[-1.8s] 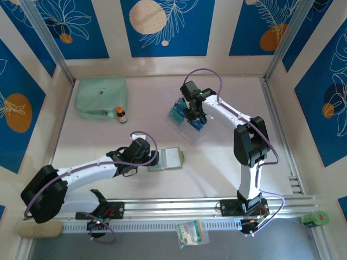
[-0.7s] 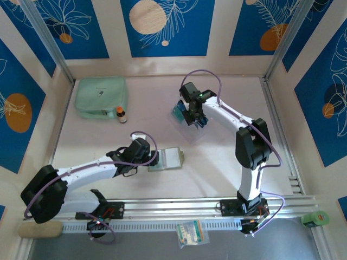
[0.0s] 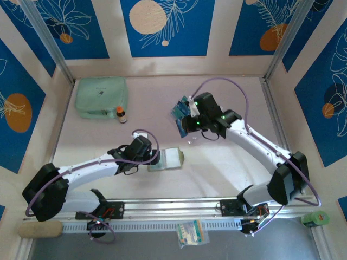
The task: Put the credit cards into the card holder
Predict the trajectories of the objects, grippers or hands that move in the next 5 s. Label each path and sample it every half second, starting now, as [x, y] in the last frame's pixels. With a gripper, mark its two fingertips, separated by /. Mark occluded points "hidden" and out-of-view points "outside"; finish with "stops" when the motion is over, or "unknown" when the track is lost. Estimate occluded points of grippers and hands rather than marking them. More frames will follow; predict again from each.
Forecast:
blue credit card: [182, 128] [173, 144] [168, 154] [167, 154] [166, 154] [165, 154] [164, 155] [164, 156] [166, 158] [166, 158] [168, 159]
robot's left gripper: [137, 153]/[155, 154] [136, 155]/[154, 157] [134, 158]/[152, 160] [131, 161]/[150, 161] stops
robot's right gripper: [184, 124]/[184, 124] [177, 149]/[177, 149] [172, 151]/[172, 151] [171, 151]/[171, 151] [170, 151]/[170, 151] [168, 151]/[169, 151] [167, 152]/[167, 152] [168, 153]/[168, 153] [170, 155]/[170, 155] [169, 155]/[169, 155] [172, 154]/[172, 154]

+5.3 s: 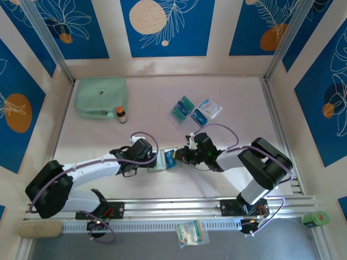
blue credit card: [170, 159] [168, 157] [166, 154] [166, 154] [165, 154] [165, 155] [164, 156] [164, 158] [165, 158] stops
robot's right gripper: [174, 155]/[174, 155] [172, 151]/[172, 151] [170, 151]/[170, 151] [170, 151]/[170, 151] [169, 151]/[169, 151] [168, 152]/[168, 152] [168, 152]/[168, 153] [168, 154]/[168, 155] [169, 156]/[169, 156] stops

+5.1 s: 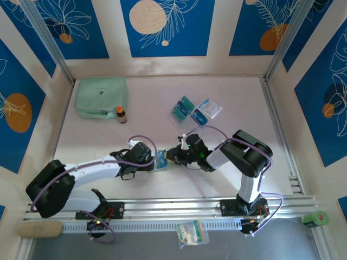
blue credit card: [162, 159] [162, 159] [161, 159] [159, 160] [156, 160] [156, 161] [154, 161] stops
robot's left gripper: [130, 162]/[149, 162] [129, 159]/[148, 159] [124, 161]/[143, 159] [124, 163]/[143, 161] [124, 161]/[143, 159] [122, 165]/[141, 163] [123, 164]/[142, 163] [123, 164]/[142, 163] [122, 161]/[141, 159] [120, 164]/[139, 162] [120, 164]/[140, 162]
robot's right gripper: [165, 156]/[166, 157] [165, 152]/[170, 153] [166, 155]/[166, 155] [161, 158]/[161, 158] [159, 157]/[159, 157] [161, 156]/[161, 156] [162, 159]/[163, 159] [160, 161]/[160, 161] [161, 160]/[161, 160] [162, 161]/[162, 161] [159, 164]/[160, 163]

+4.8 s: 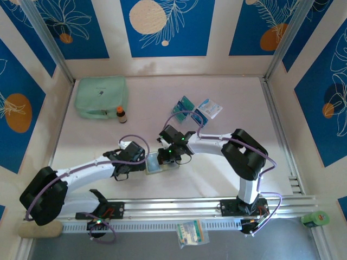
blue credit card: [153, 162] [153, 162] [153, 162] [153, 162] [153, 162] [153, 162] [154, 161] [155, 160] [158, 159] [159, 158] hidden
olive green card holder: [162, 161] [162, 161] [162, 161] [162, 161] [162, 161] [162, 161] [162, 161] [163, 160] [166, 159] [167, 159] [169, 160]
robot's left gripper: [120, 164]/[139, 162] [122, 161]/[141, 159] [127, 155]/[146, 152] [131, 151]/[148, 146] [138, 152]/[154, 146] [142, 153]/[156, 148] [143, 154]/[158, 149] [146, 152]/[162, 149] [154, 146]/[167, 140] [156, 144]/[167, 138] [158, 145]/[170, 139]
robot's right gripper: [161, 162]/[161, 162] [161, 159]/[161, 159] [171, 159]/[171, 159] [170, 157]/[170, 157] [174, 158]/[174, 158] [174, 159]/[174, 159] [173, 158]/[173, 158] [173, 159]/[173, 159] [173, 158]/[173, 158] [177, 156]/[177, 156] [190, 149]/[190, 149]

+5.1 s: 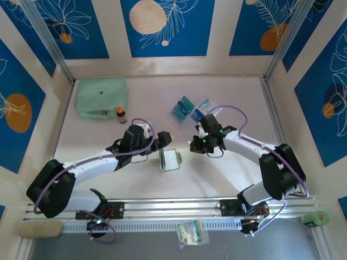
robot's left gripper: [160, 144]/[172, 138] [168, 149]/[181, 144] [171, 153]/[184, 147] [172, 144]/[185, 138] [171, 136]/[183, 131] [157, 134]/[171, 127] [144, 120]/[159, 114] [131, 128]/[146, 122] [133, 132]/[149, 128] [145, 144]/[162, 143] [151, 151]/[168, 154]
robot's right gripper: [192, 150]/[192, 150] [193, 153]/[193, 153] [192, 155]/[192, 155] [184, 158]/[184, 158] [180, 151]/[180, 151] [170, 154]/[170, 154] [166, 155]/[166, 155] [159, 160]/[160, 160] [174, 164]/[174, 164] [178, 165]/[179, 165] [178, 165]/[179, 165]

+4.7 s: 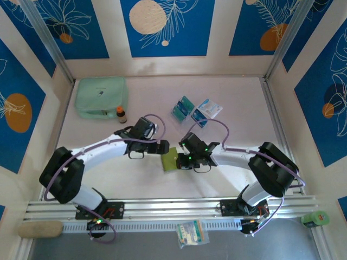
robot's left gripper: [149, 148]/[166, 149] [151, 152]/[168, 155] [149, 153]/[166, 158] stops
robot's right gripper: [179, 165]/[179, 165] [178, 165]/[179, 165] [181, 161]/[181, 161] [181, 151]/[184, 151] [180, 153]/[183, 153] stops

